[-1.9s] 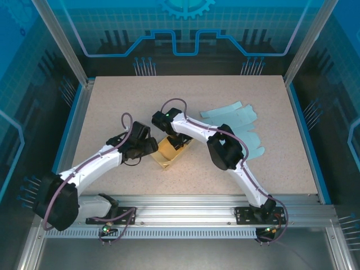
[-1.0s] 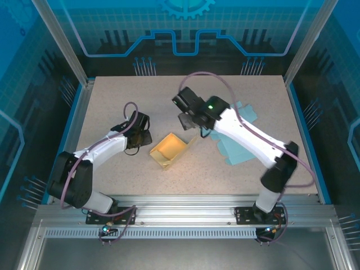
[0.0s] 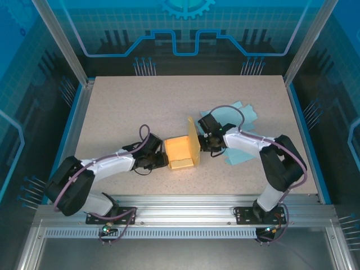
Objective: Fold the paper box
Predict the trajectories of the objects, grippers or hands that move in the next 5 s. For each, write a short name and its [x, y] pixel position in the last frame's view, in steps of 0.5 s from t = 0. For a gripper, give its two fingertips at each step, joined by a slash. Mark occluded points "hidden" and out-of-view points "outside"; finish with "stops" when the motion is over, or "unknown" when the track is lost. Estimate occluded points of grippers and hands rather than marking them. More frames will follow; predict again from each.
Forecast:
orange paper box: [184, 148] [185, 148] [185, 148] [185, 148] [184, 149] [184, 149] [184, 148] [182, 130] [181, 125] stops
robot's left gripper: [159, 163]/[165, 162] [154, 136]/[165, 137] [168, 129]/[176, 136] [169, 131]/[176, 138] [163, 134]/[171, 140] [162, 135]/[170, 140] [162, 142]/[168, 146] [160, 140]/[163, 141] stops
robot's right gripper: [198, 147]/[208, 148] [204, 129]/[214, 129] [228, 133]/[244, 136] [232, 133]/[250, 137] [230, 135]/[247, 138] [225, 134]/[247, 137] [225, 133]/[247, 135] [221, 135]/[243, 136] [198, 140]/[217, 139] [187, 136]/[200, 136] [193, 137]/[197, 137]

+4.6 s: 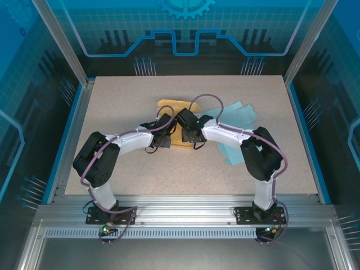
orange paper box: [179, 124] [180, 125] [181, 127] [180, 128] [174, 135] [173, 137] [173, 138] [174, 138] [175, 137] [174, 140] [173, 140]
robot's left gripper: [160, 140]/[162, 141] [159, 141]/[163, 141] [147, 128]/[162, 127] [126, 127]/[144, 122] [128, 126]/[146, 121] [128, 126]/[146, 121] [128, 126]/[146, 122] [128, 126]/[146, 122] [128, 126]/[146, 121] [129, 125]/[147, 121] [128, 117]/[146, 116]
robot's right gripper: [188, 137]/[199, 136] [193, 137]/[196, 137] [197, 138]/[198, 137] [197, 137]/[198, 137] [187, 146]/[194, 143] [189, 143]/[195, 140] [190, 144]/[192, 142] [192, 142]/[192, 142] [192, 142]/[192, 142] [190, 145]/[192, 143] [185, 142]/[193, 137]

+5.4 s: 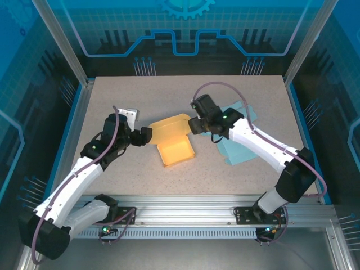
orange paper box: [173, 140] [173, 139] [173, 138] [173, 137] [173, 135] [174, 134] [174, 133] [176, 133] [177, 131] [175, 129] [173, 127]
robot's left gripper: [133, 127]/[149, 130] [139, 138]/[152, 139] [144, 136]/[153, 137] [149, 132]/[153, 132] [154, 124]/[159, 124] [151, 123]/[161, 122] [145, 127]/[156, 128] [154, 129]/[157, 129] [162, 126]/[163, 126] [159, 126]/[161, 126] [157, 117]/[159, 117]
robot's right gripper: [194, 125]/[207, 119] [187, 129]/[197, 122] [184, 127]/[191, 122] [186, 125]/[187, 124] [187, 122]/[187, 122] [188, 122]/[189, 122] [189, 122]/[189, 122] [189, 123]/[189, 123] [191, 121]/[191, 121] [189, 123]/[189, 123] [186, 117]/[186, 117]

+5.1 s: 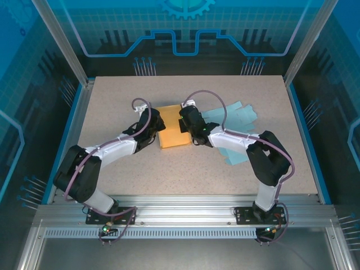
orange paper box: [173, 127] [172, 126] [173, 130] [175, 138] [175, 148] [175, 151] [172, 151] [169, 150] stops
robot's left gripper: [157, 119]/[159, 119] [159, 124]/[160, 123] [160, 129]/[163, 128] [161, 136]/[167, 133] [156, 145]/[166, 142] [149, 149]/[159, 146] [142, 131]/[151, 128] [157, 128]/[162, 126] [162, 128]/[167, 127] [150, 130]/[158, 128] [148, 141]/[156, 139]
robot's right gripper: [186, 118]/[186, 118] [185, 118]/[186, 118] [189, 125]/[189, 125] [190, 132]/[190, 132] [186, 138]/[187, 138] [186, 140]/[187, 140] [186, 141]/[186, 140] [179, 143]/[185, 139] [180, 145]/[192, 137] [198, 114]/[211, 110] [177, 125]/[185, 123]

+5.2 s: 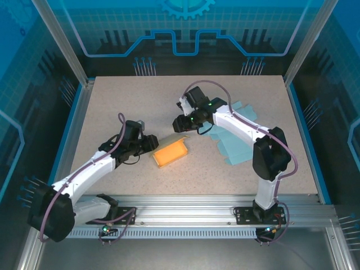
orange paper box: [169, 150] [170, 150] [170, 152] [170, 152] [170, 152] [170, 152] [170, 152] [168, 152] [167, 150] [167, 147] [169, 143]
robot's left gripper: [149, 145]/[156, 142] [149, 154]/[155, 152] [150, 157]/[156, 156] [150, 156]/[155, 154] [145, 153]/[155, 150] [140, 144]/[149, 142] [143, 150]/[149, 148] [147, 149]/[149, 148] [147, 146]/[148, 145] [147, 145]/[148, 144] [142, 144]/[149, 139]
robot's right gripper: [175, 129]/[183, 128] [180, 139]/[185, 138] [182, 146]/[187, 145] [182, 147]/[187, 146] [181, 143]/[189, 140] [184, 145]/[198, 142] [180, 145]/[192, 145] [177, 142]/[188, 145] [174, 142]/[184, 145] [174, 141]/[178, 144] [175, 138]/[179, 140]

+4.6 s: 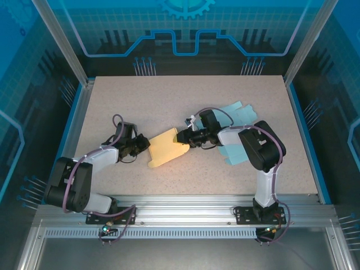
orange paper box: [167, 147] [169, 142] [175, 135] [178, 133] [179, 132] [179, 141] [181, 147] stops
robot's left gripper: [147, 145]/[148, 144] [141, 139]/[149, 135] [156, 139]/[169, 155] [162, 135]/[170, 150] [163, 137]/[168, 145] [168, 142]/[172, 150] [172, 151]/[174, 159] [174, 145]/[176, 154] [172, 131]/[177, 149] [148, 129]/[161, 135] [147, 145]/[158, 147]
robot's right gripper: [174, 141]/[178, 144] [176, 136]/[180, 139] [185, 130]/[188, 134] [185, 129]/[189, 135] [185, 128]/[190, 135] [193, 122]/[201, 134] [212, 123]/[222, 132] [209, 135]/[221, 135] [205, 136]/[215, 132] [205, 136]/[212, 132] [200, 140]/[207, 135]

